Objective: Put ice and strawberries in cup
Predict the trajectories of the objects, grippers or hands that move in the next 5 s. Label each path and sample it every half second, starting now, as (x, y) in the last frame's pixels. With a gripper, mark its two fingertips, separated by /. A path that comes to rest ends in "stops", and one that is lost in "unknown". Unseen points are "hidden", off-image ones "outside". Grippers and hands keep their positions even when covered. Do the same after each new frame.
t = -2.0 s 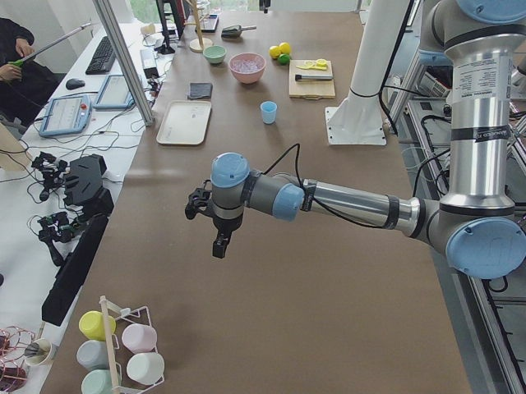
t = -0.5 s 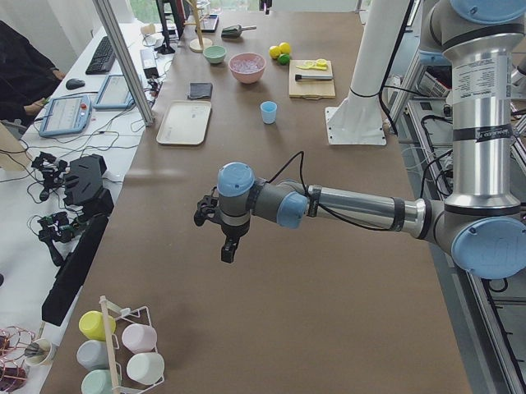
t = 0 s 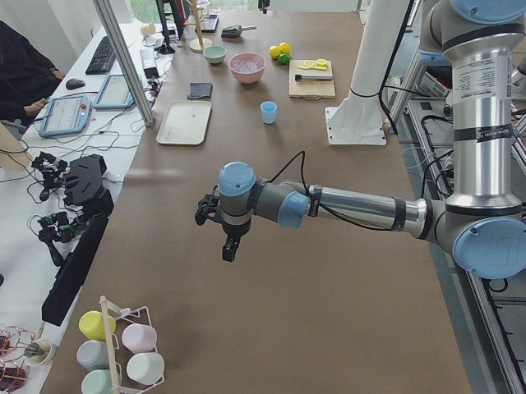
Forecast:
robot's right gripper: (263, 12)/(258, 7) (248, 21)/(244, 16) (245, 50)/(241, 44) (251, 63)/(246, 56) (251, 65)/(247, 58) (252, 65)/(248, 59) (252, 65)/(249, 60) (253, 66)/(250, 61) (253, 65)/(251, 62) (251, 55)/(249, 53) (255, 67)/(254, 65)

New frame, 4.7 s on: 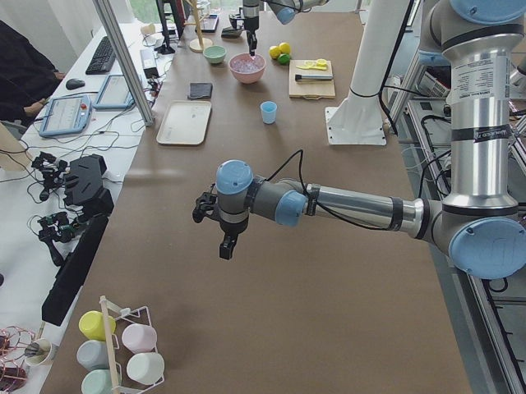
clear ice cube: (252, 57) (259, 82) (265, 92) (271, 100) (268, 106) hidden hidden hidden hidden hidden hidden
robot's right gripper: (251, 55)/(250, 53) (257, 79)/(257, 77) (263, 93)/(263, 90) (269, 99)/(269, 96) (266, 106)/(265, 100) (264, 101)/(262, 92) (254, 78)/(253, 71) (248, 63)/(243, 55) (252, 58)/(245, 52) (258, 57)/(250, 51) (258, 58)/(251, 53)

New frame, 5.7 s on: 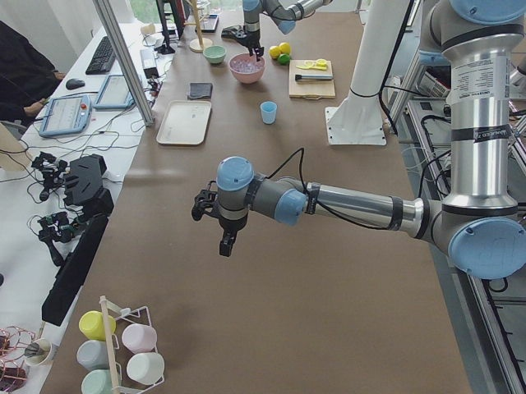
clear ice cube: (256, 62) (256, 61) (256, 60) (256, 63) (257, 74) (262, 87) (270, 98) hidden hidden hidden hidden
robot's right gripper: (257, 60)/(250, 55) (256, 59)/(251, 55) (255, 59)/(252, 57) (253, 58)/(250, 56) (249, 65)/(247, 63) (260, 87)/(259, 85) (269, 100)/(268, 98) (269, 106)/(268, 104) (267, 103)/(265, 97) (256, 77)/(254, 71) (256, 65)/(253, 57)

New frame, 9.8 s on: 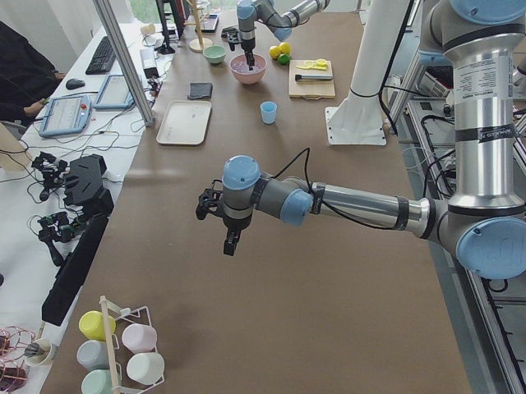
clear ice cube: (253, 70) (253, 70) (253, 69) (253, 67) (254, 67) (257, 75) (260, 85) (263, 96) (265, 104) hidden hidden
robot's left gripper: (231, 252)/(239, 227) (231, 251)/(239, 227) (231, 250)/(239, 225) (232, 252)/(241, 227) (234, 254)/(243, 229) (235, 255)/(243, 230) (235, 254)/(242, 228) (234, 252)/(241, 227) (233, 243)/(237, 218) (237, 208)/(239, 188) (224, 200)/(228, 183)
robot's right gripper: (250, 69)/(247, 63) (251, 69)/(249, 64) (252, 70)/(250, 65) (252, 69)/(251, 66) (252, 63)/(251, 60) (255, 72)/(255, 69) (261, 100)/(261, 98) (266, 105)/(267, 103) (263, 104)/(265, 98) (255, 79)/(258, 72) (250, 57)/(251, 51)

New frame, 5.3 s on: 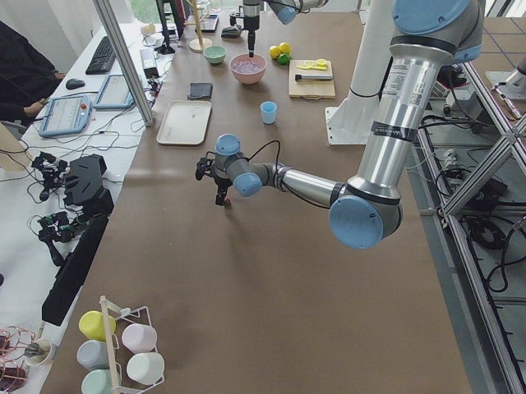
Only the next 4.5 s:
red strawberry: (228, 202) (227, 201) (226, 200) (236, 176) (255, 135) (266, 115) (273, 105) hidden hidden hidden
robot's left gripper: (221, 205)/(226, 189) (221, 209)/(225, 195) (223, 204)/(225, 199) (225, 185)/(226, 179) (247, 137)/(246, 132) (274, 111)/(273, 107) (274, 106)/(272, 102) (270, 105)/(269, 101) (269, 108)/(266, 95) (250, 119)/(252, 105)
robot's right gripper: (250, 56)/(251, 49) (251, 57)/(251, 50) (251, 57)/(251, 50) (249, 55)/(250, 48) (249, 46)/(249, 39) (255, 28)/(252, 21) (260, 21)/(257, 14) stops

